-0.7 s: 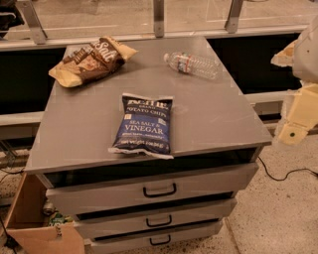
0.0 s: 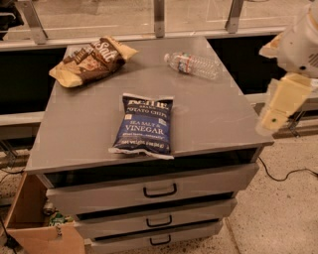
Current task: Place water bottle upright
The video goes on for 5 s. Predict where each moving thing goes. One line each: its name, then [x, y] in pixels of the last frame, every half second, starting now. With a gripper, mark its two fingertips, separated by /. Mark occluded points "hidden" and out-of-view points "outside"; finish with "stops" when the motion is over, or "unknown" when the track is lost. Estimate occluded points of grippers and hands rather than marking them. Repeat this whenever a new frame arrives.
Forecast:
clear plastic water bottle: [193, 65] [193, 65] [193, 65] [193, 65] [193, 65] [192, 66] [190, 69] [194, 61] [197, 54] [200, 40] [203, 31]
robot gripper with yellow fingers: [263, 132]/[263, 117] [227, 97]/[228, 81] [201, 80]/[204, 64] [181, 73]/[186, 56] [170, 72]/[177, 56] [167, 75]/[175, 59] [170, 78]/[176, 64] [176, 69]/[181, 57] [181, 61]/[186, 49] [182, 46]/[187, 34] [184, 35]/[190, 22]

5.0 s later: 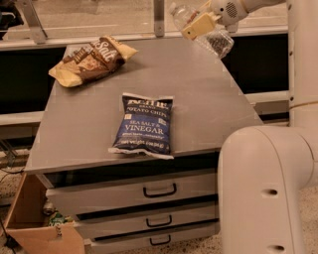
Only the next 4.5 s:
clear plastic water bottle: [203, 31] [202, 34] [200, 37] [201, 42] [203, 50] [205, 58] [209, 62] [211, 64] stops
robot gripper with yellow fingers: [184, 35]/[190, 22] [186, 36]/[192, 24] [187, 37]/[194, 25] [189, 40]/[196, 29] [193, 47]/[200, 37] [196, 55]/[204, 45] [200, 59]/[208, 50] [202, 61]/[211, 51] [205, 67]/[214, 55] [213, 81]/[218, 58]

